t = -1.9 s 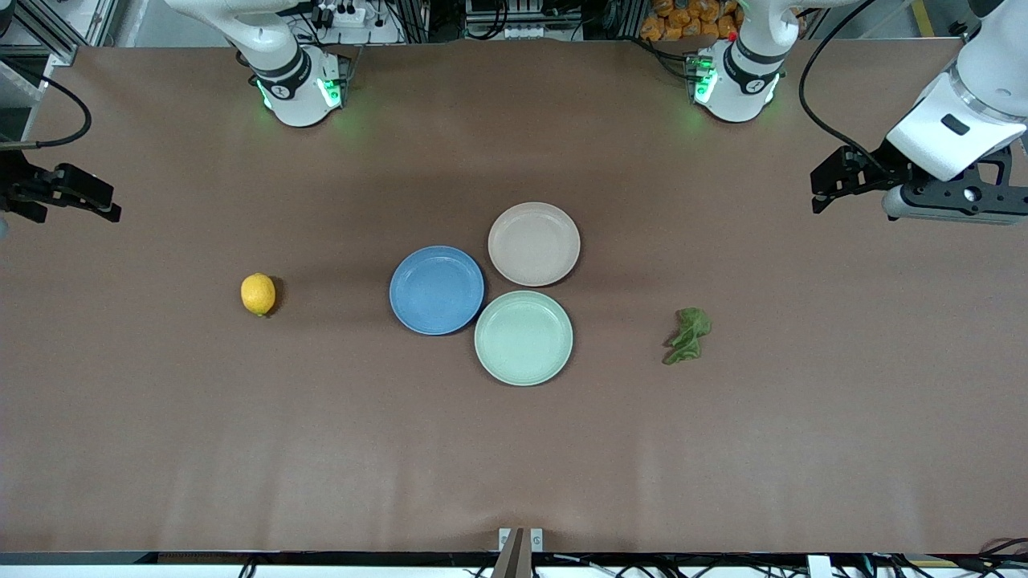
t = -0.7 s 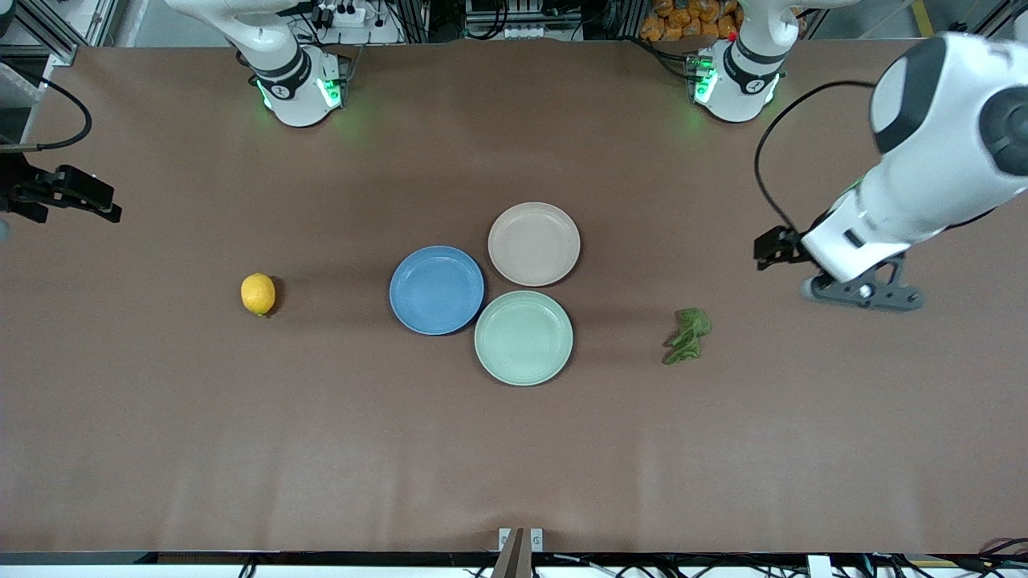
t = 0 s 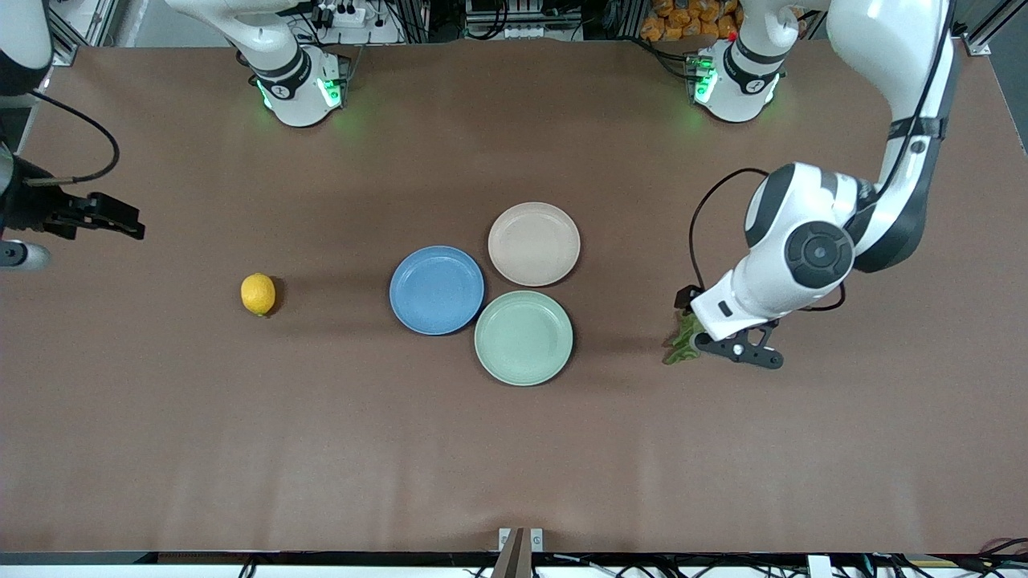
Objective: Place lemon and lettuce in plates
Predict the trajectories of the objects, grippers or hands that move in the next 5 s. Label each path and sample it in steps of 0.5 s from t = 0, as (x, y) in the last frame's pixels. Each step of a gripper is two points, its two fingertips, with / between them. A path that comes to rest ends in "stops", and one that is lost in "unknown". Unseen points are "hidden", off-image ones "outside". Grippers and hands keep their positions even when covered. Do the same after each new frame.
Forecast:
yellow lemon: (259, 294) (259, 294) (259, 294) (259, 294) (259, 294) (259, 294) (259, 294) (259, 294) (262, 295) (264, 296) (288, 303)
robot's left gripper: (687, 312)/(737, 325) (673, 326)/(717, 343) (673, 328)/(713, 348) (668, 325)/(707, 344) (679, 331)/(698, 340) (686, 337)/(687, 337) (680, 332)/(681, 332) (646, 303)/(647, 304) (593, 261)/(594, 261) (556, 235)/(557, 235) (525, 229)/(526, 229)
robot's right gripper: (78, 233)/(140, 233) (118, 258)/(175, 257) (157, 273)/(209, 272) (195, 279)/(241, 278) (219, 281)/(263, 279) (233, 290)/(275, 288) (240, 297)/(280, 295) (247, 299)/(287, 298) (254, 301)/(284, 301) (257, 303)/(281, 303) (271, 311)/(296, 310)

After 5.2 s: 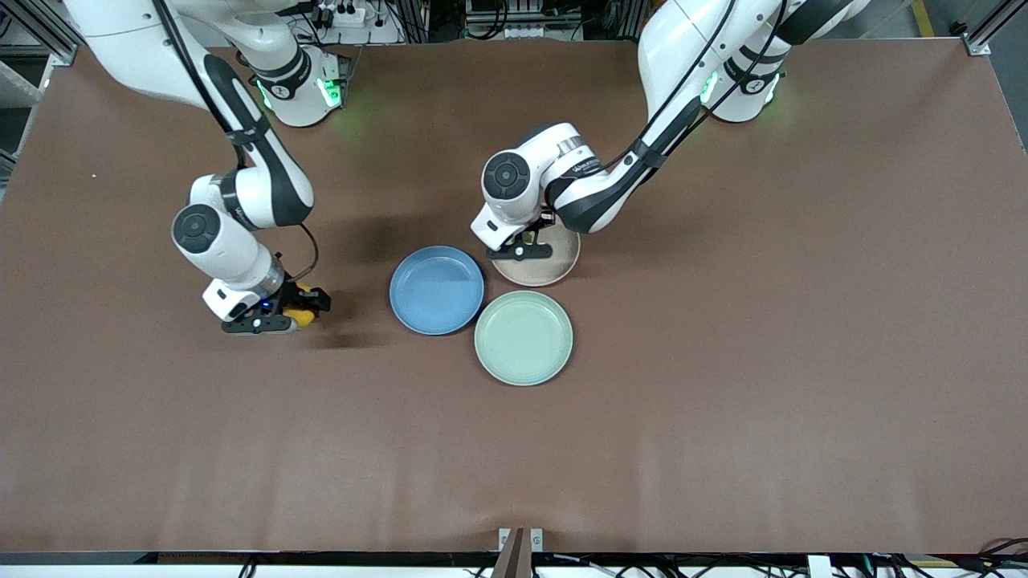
yellow lemon: (299, 307) (362, 302) (400, 302) (420, 300) stops
robot's left gripper: (522, 228)/(527, 228) (509, 230)/(543, 229) (526, 267)/(568, 263) (577, 305)/(621, 304) (624, 329)/(670, 330) (644, 339)/(691, 338) (685, 341)/(733, 342) (719, 308)/(767, 315) (740, 268)/(789, 273) (758, 266)/(814, 270) (787, 263)/(850, 267)
robot's right gripper: (294, 316)/(319, 315) (355, 313)/(380, 311) (394, 310)/(419, 309) (413, 307)/(437, 308) (418, 305)/(442, 306) (410, 305)/(450, 307) (398, 307)/(439, 310) (364, 309)/(411, 311) (276, 313)/(329, 317) (183, 301)/(241, 303) (121, 283)/(182, 289)

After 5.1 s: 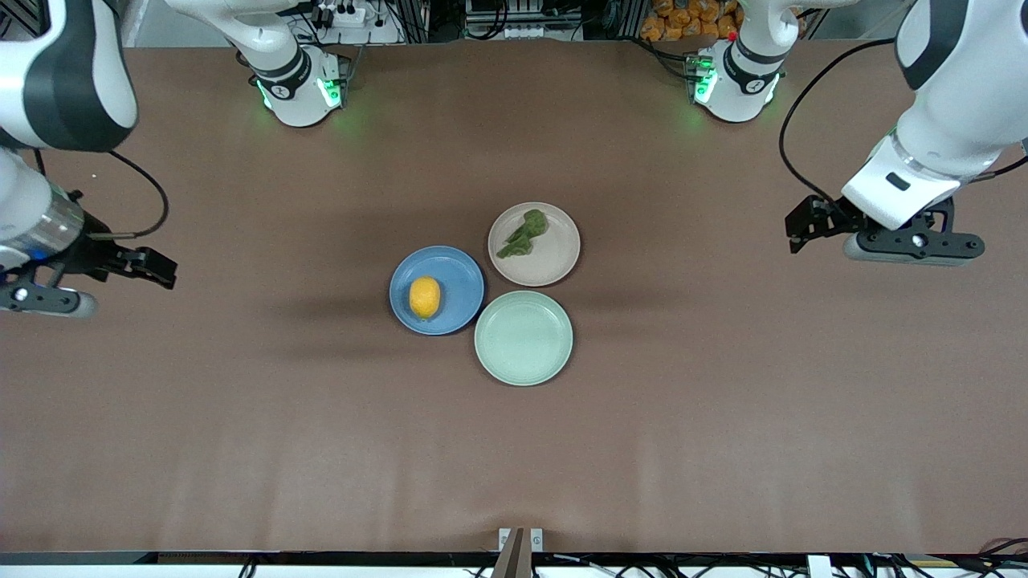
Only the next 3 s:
robot's left gripper: (793, 251)/(857, 255) (818, 233)/(886, 237) (829, 214)/(899, 217) (824, 202)/(893, 206) stops
robot's right gripper: (109, 276)/(169, 283) (55, 241)/(121, 251) (44, 226)/(111, 234) (51, 218)/(117, 225) stops

